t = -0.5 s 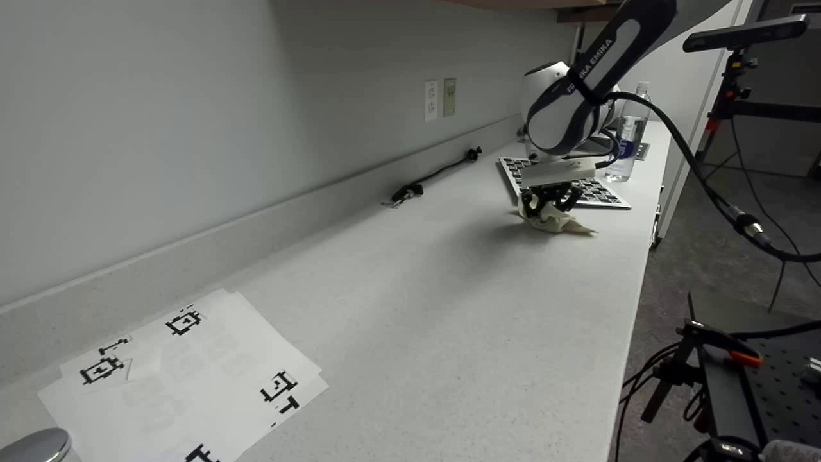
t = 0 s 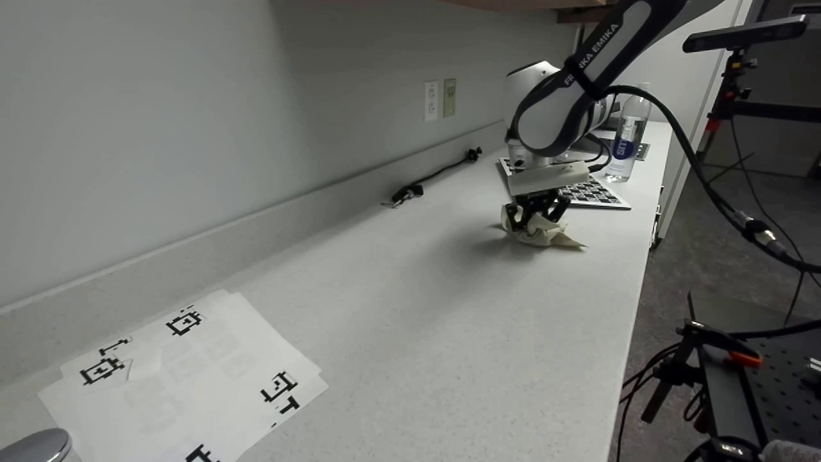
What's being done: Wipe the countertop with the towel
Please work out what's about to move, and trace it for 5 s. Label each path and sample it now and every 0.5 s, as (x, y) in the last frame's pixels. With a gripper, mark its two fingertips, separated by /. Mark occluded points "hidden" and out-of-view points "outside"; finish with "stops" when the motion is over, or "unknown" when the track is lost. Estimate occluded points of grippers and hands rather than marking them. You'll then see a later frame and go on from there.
beige cloth towel: (538, 230) (505, 226) (472, 223) (499, 219) (526, 222) (548, 228) (496, 236) (470, 225) (477, 224) (481, 230) (481, 230)
gripper: (544, 239)/(539, 240) (507, 248)/(501, 250) (482, 228)/(477, 229) (507, 226)/(501, 227) (540, 229)/(535, 230) (555, 236)/(550, 237) (505, 243)/(499, 244) (481, 230)/(476, 232) (497, 220)/(483, 227) (507, 202)/(476, 216) (523, 195)/(491, 208)

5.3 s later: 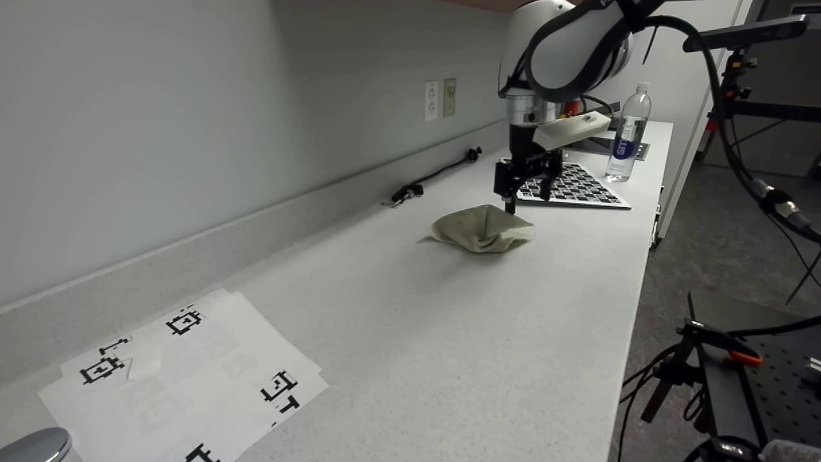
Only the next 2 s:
gripper: (544, 200)/(513, 212) (563, 186)/(536, 194) (548, 157)/(529, 159) (544, 152)/(526, 154) (544, 152)/(526, 154)

